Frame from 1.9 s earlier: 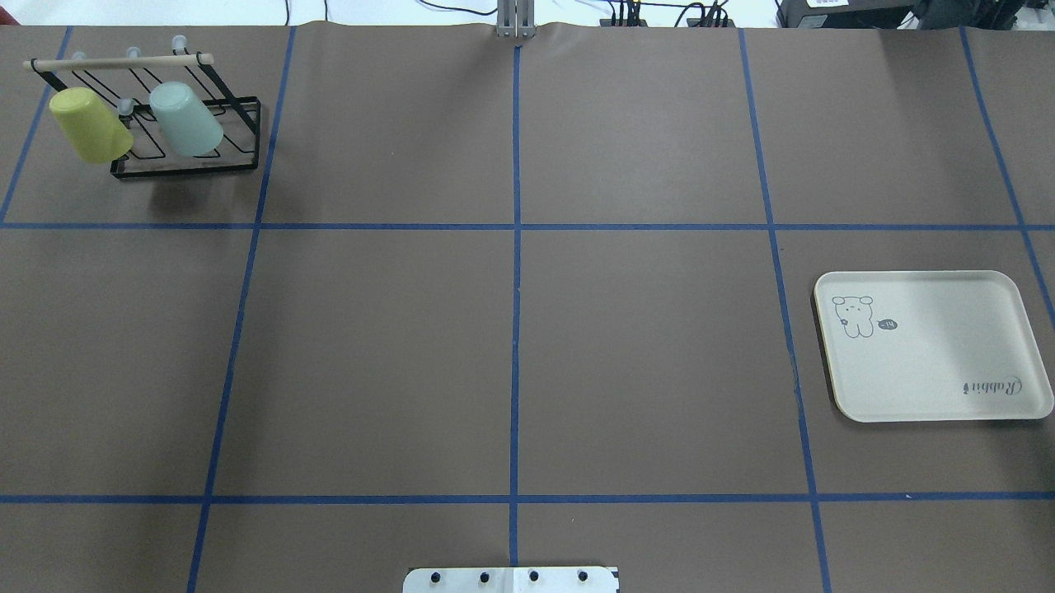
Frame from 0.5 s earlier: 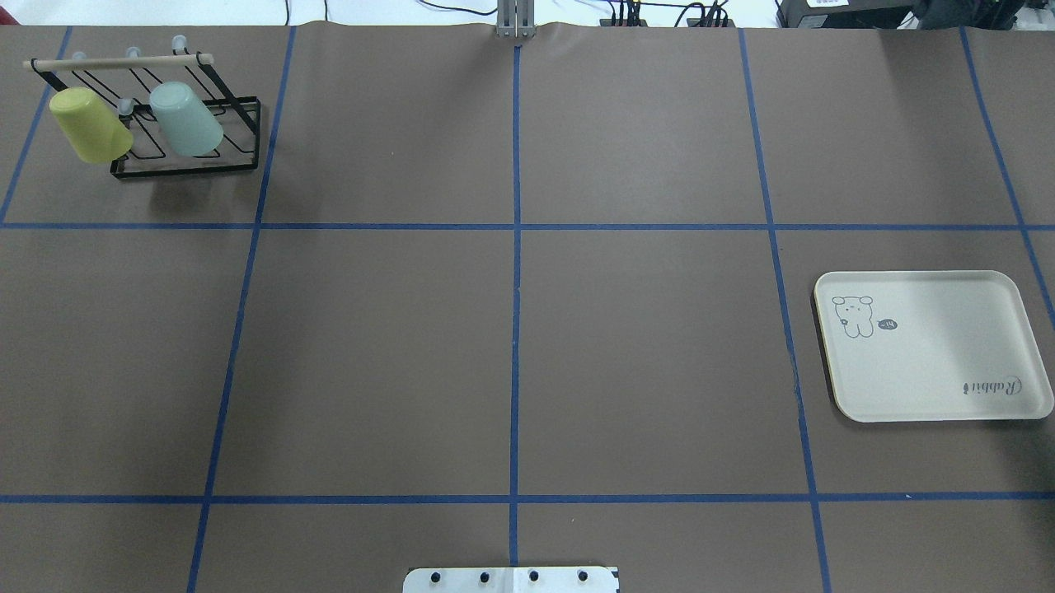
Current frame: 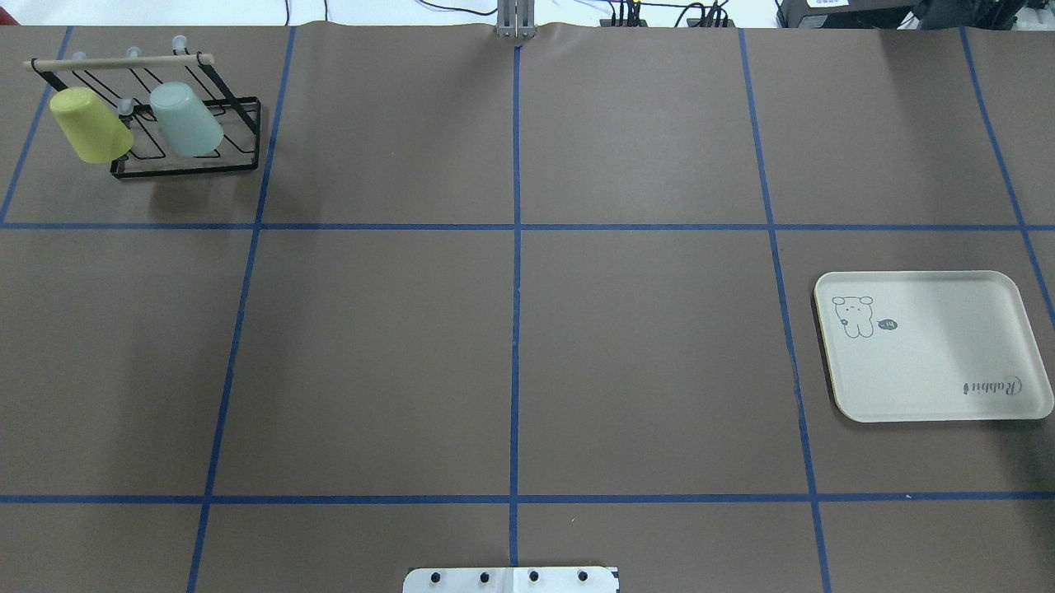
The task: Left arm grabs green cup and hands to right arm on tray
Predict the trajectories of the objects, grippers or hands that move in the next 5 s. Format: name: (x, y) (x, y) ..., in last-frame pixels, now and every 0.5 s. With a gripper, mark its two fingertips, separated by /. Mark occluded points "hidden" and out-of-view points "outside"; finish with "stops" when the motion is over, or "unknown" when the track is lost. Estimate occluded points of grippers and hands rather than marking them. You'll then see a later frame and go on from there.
robot's left gripper: outside outside (39, 25)/(95, 48) (121, 59)/(178, 80) (142, 89)/(197, 110) (148, 93)/(203, 113) (152, 89)/(207, 109) (153, 91)/(205, 110) (152, 93)/(203, 111) (161, 98)/(199, 112) (155, 83)/(194, 97)

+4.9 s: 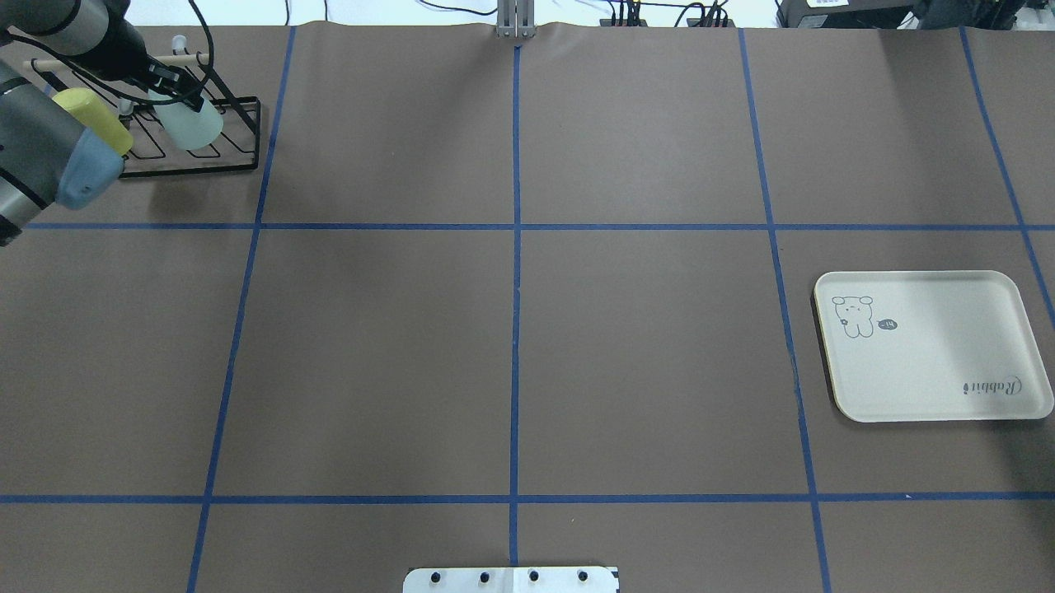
pale green cup: (186, 112) (159, 91) (138, 75) (153, 73) (225, 83) (308, 109) (396, 135) (472, 154) (500, 160) (502, 178) (504, 196)
robot's left gripper: (158, 88)/(196, 102) (128, 54)/(169, 68) (90, 48)/(134, 60) (113, 48)/(156, 48) (181, 65)/(219, 55) (279, 105)/(316, 89) (347, 123)/(382, 100) (433, 153)/(464, 124) (455, 158)/(476, 120) (466, 166)/(484, 125) (470, 178)/(489, 137)
robot's right gripper: outside outside outside outside (1003, 132)/outside (932, 79)/(991, 93) (817, 87)/(861, 109) (751, 130)/(777, 149) (716, 156)/(722, 180) (683, 190)/(664, 223) (626, 222)/(596, 259)

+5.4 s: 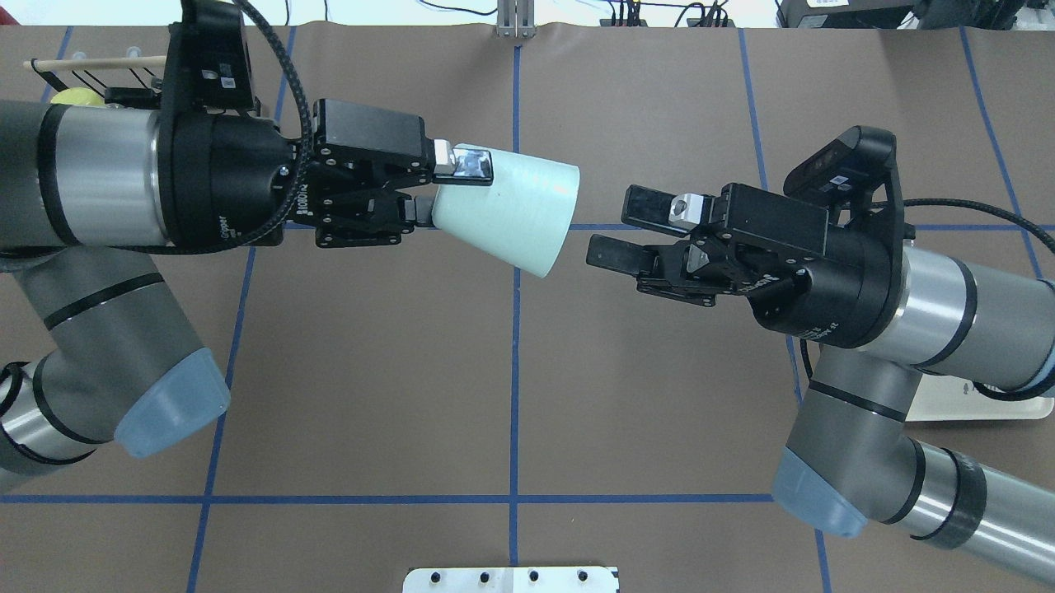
pale green cup: (506, 211) (488, 245) (494, 235) (499, 221) (502, 221) (503, 221) (505, 220) (510, 217) stops
robot's left gripper: (459, 208)/(478, 171) (444, 244)/(462, 207) (451, 227)/(468, 185) (454, 221)/(472, 179) (456, 222)/(474, 180) (457, 222)/(476, 179) (459, 222)/(478, 179) (466, 219)/(486, 177) stops
robot's right gripper: (622, 204)/(588, 245) (615, 176)/(583, 224) (615, 184)/(583, 233) (604, 194)/(574, 243) (595, 197)/(567, 245) (579, 201)/(560, 241) (573, 198)/(557, 236) (561, 200)/(551, 231) (550, 199)/(543, 227) (537, 199)/(534, 217) (537, 201)/(537, 204)

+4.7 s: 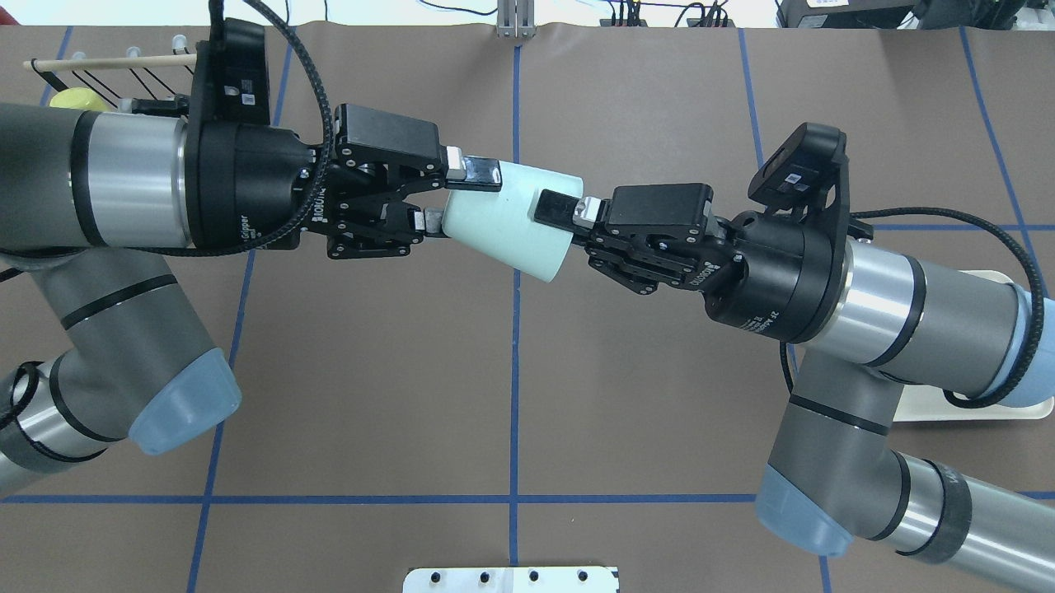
pale green cup: (513, 216) (517, 216) (535, 197) (584, 171) (688, 150) (819, 162) (883, 211) (941, 264) (944, 309) (936, 326) (929, 330)
robot's left gripper: (468, 219)/(489, 177) (447, 217)/(478, 170) (436, 196)/(469, 155) (428, 196)/(461, 155) (415, 203)/(454, 166) (387, 209)/(442, 190) (323, 210)/(387, 209) (182, 196)/(247, 215) outside outside outside
robot's right gripper: (536, 204)/(535, 208) (542, 195)/(541, 198) (554, 176)/(554, 179) (588, 149)/(589, 151) (681, 128)/(683, 130) (794, 150)/(797, 150) (882, 212)/(886, 211) (916, 264)/(919, 264) (917, 310)/(920, 310) (909, 329)/(912, 329) (893, 329)/(898, 328)

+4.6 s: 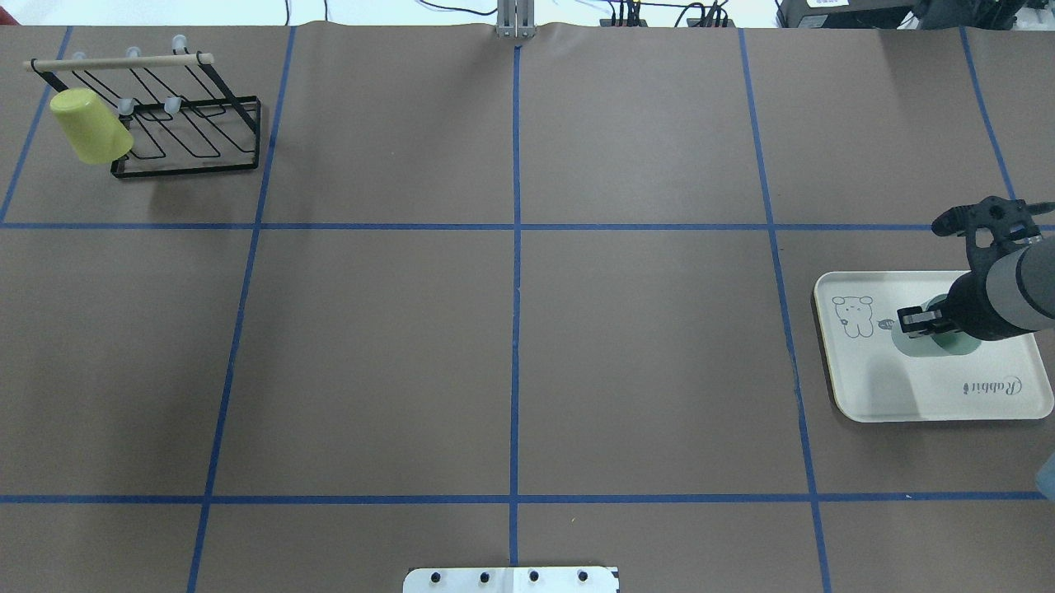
pale green cup: (935, 328) (927, 331) (920, 334) stops
robot's right gripper: (909, 330)/(912, 329) (887, 328)/(897, 326) (854, 319)/(916, 309) (901, 277)/(968, 265) (1016, 234)/outside outside outside outside outside outside outside

